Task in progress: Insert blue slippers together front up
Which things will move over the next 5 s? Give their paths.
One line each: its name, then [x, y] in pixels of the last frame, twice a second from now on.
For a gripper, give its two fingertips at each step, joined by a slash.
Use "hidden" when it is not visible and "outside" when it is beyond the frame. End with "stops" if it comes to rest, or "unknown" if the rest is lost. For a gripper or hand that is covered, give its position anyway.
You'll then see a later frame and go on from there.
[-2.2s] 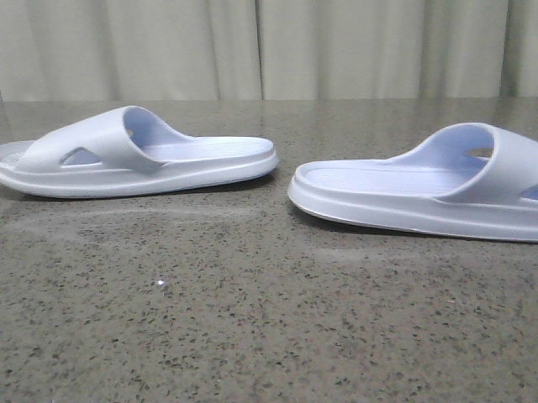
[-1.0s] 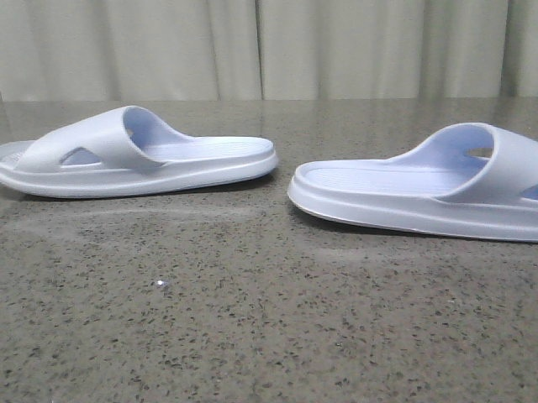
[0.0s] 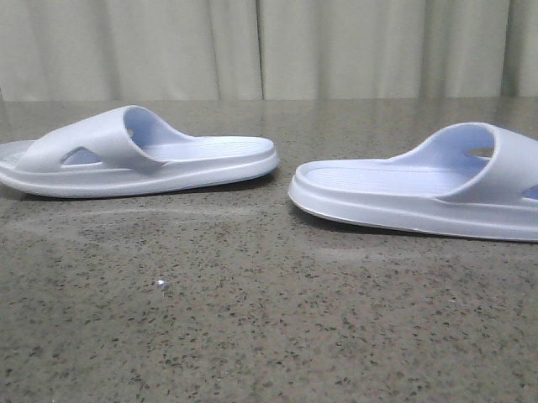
light blue slipper: [135, 157] [135, 157] [135, 157] [135, 157] [135, 157] [135, 157] [135, 157] [135, 157] [135, 154] [141, 132] [150, 97]
light blue slipper: [454, 187] [454, 187] [454, 187] [454, 187] [444, 187] [435, 186] [435, 186] [435, 186] [432, 179] [414, 136] [387, 73]
left gripper: outside outside outside outside outside outside [24, 131]/[0, 184] [36, 139]/[8, 190] [40, 137]/[13, 175] [39, 103]/[15, 132] [41, 52]/[17, 80]

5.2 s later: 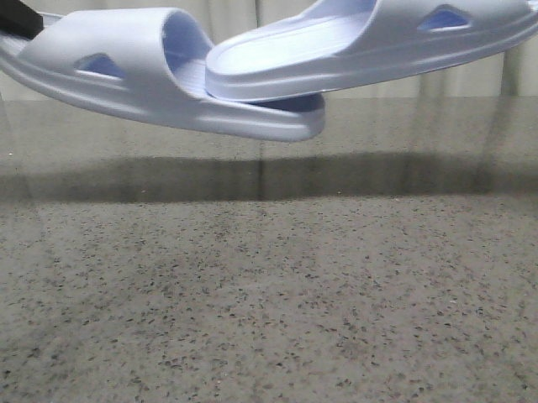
light blue slipper: [155, 80] [172, 57] [148, 74] [145, 68] [155, 94] [166, 123] [178, 153] stops
light blue slipper: [374, 43] [336, 33] [285, 75] [255, 78] [260, 89] [269, 102] [277, 115] stops
left gripper: [41, 28]/[18, 55] [43, 2]/[20, 12] [33, 0]/[12, 6] [32, 0]/[11, 4] [45, 34]/[22, 44] [60, 73]/[34, 90] [75, 112]/[46, 136] outside outside outside outside
right gripper: outside [462, 26]/[493, 39] [398, 80]/[425, 91] [360, 90]/[386, 101] [386, 70]/[407, 86] [420, 46]/[435, 68] [453, 23]/[463, 51] [462, 31]/[467, 46] outside outside outside

